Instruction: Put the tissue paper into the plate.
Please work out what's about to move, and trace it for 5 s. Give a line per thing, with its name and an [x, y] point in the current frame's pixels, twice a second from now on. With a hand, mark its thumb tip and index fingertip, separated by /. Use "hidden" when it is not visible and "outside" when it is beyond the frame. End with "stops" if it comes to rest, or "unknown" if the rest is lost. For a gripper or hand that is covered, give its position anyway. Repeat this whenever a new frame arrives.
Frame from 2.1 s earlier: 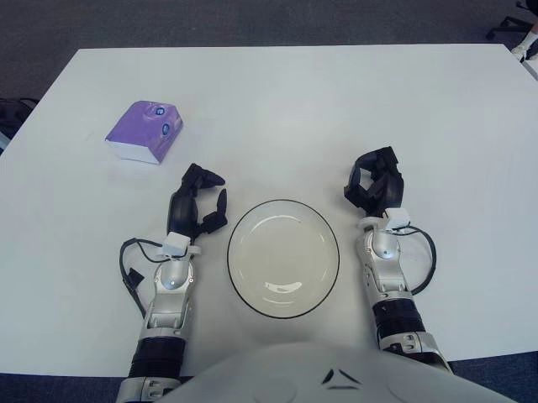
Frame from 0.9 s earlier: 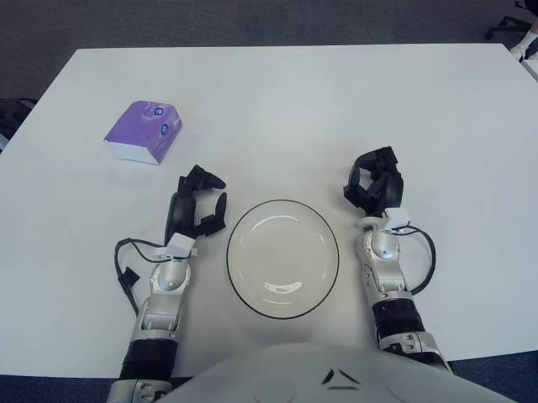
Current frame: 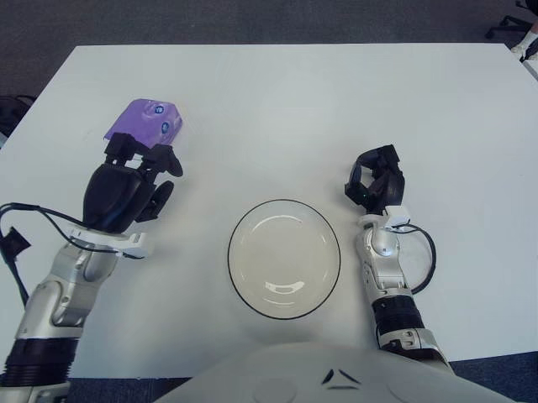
left robot hand: [171, 182]/[180, 175] [145, 165]/[156, 144] [128, 153]/[141, 113] [141, 158]/[157, 89] [145, 158]/[158, 89] [148, 158]/[164, 91] [151, 158]/[171, 94] [157, 159]/[183, 99] [170, 161]/[198, 106] [182, 162]/[203, 110] [189, 161]/[202, 107]

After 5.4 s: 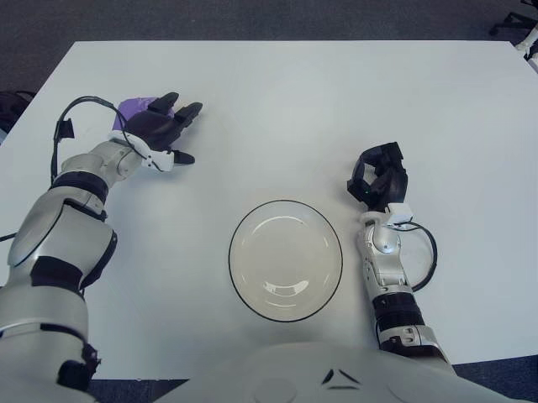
purple tissue pack: [144, 128] [140, 126] [140, 126] [140, 126] [140, 126] [140, 125] [144, 123] [149, 122] [153, 121] [156, 122] [157, 123]
left robot hand: [194, 160]/[201, 104] [169, 151]/[173, 86] [155, 144]/[161, 66] [153, 148]/[158, 75] [152, 153]/[156, 84] [152, 156]/[156, 92] [161, 157]/[161, 95] [171, 154]/[166, 95] [175, 150]/[169, 97] [178, 147]/[171, 99] [176, 146]/[175, 100]

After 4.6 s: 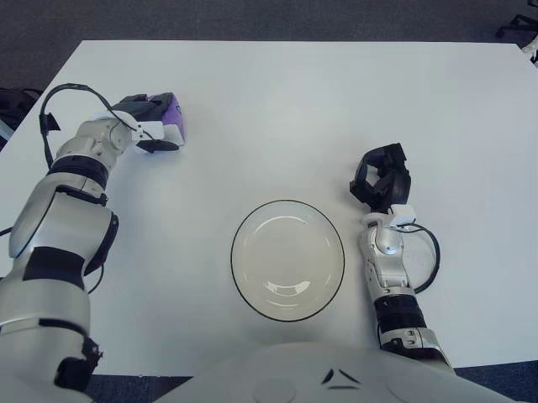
purple tissue pack: [156, 122] [157, 123] [158, 124] [160, 123] [160, 124] [160, 124] [155, 123] [164, 122] [183, 124] [202, 126] [232, 127]
left robot hand: [178, 147]/[171, 99] [176, 146]/[176, 101] [175, 146]/[177, 102] [177, 145]/[177, 104] [177, 144]/[173, 105] [178, 142]/[167, 106] [173, 135]/[152, 103] [178, 128]/[152, 102] [193, 130]/[168, 103] [208, 136]/[186, 103] [230, 154]/[222, 107]

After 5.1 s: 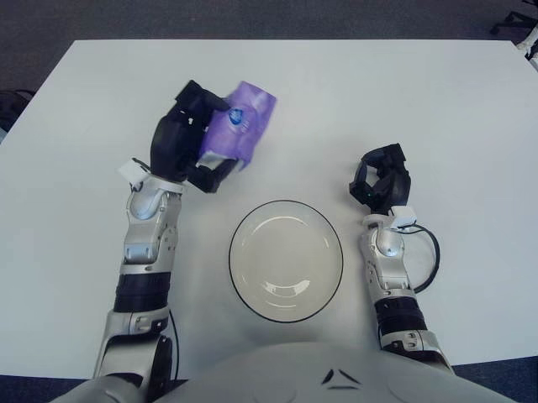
purple tissue pack: [238, 128] [261, 167] [273, 194] [285, 221] [288, 240] [288, 252] [291, 260] [290, 258] stops
left robot hand: [235, 159]/[230, 107] [247, 200]/[269, 156] [251, 221]/[284, 198] [254, 242]/[300, 239] [255, 262]/[301, 249] [253, 271]/[317, 243] [251, 253]/[332, 225] [254, 217]/[311, 190] [256, 182]/[290, 155] [252, 159]/[268, 135] [235, 155]/[246, 138]

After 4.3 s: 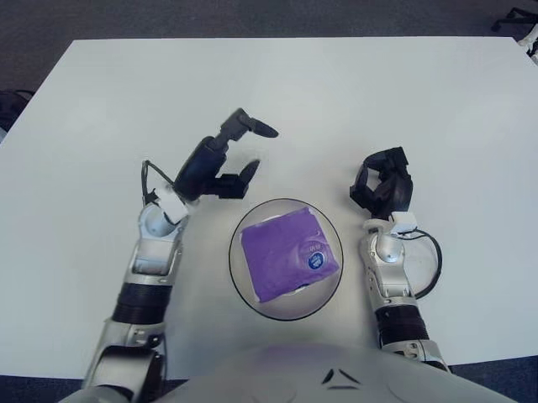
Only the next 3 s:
left robot hand: [258, 160]/[277, 134] [242, 156]/[255, 137] [226, 153]/[233, 139] [209, 149]/[210, 142] [211, 164]/[212, 157] [210, 168]/[211, 162] [214, 171]/[213, 165]

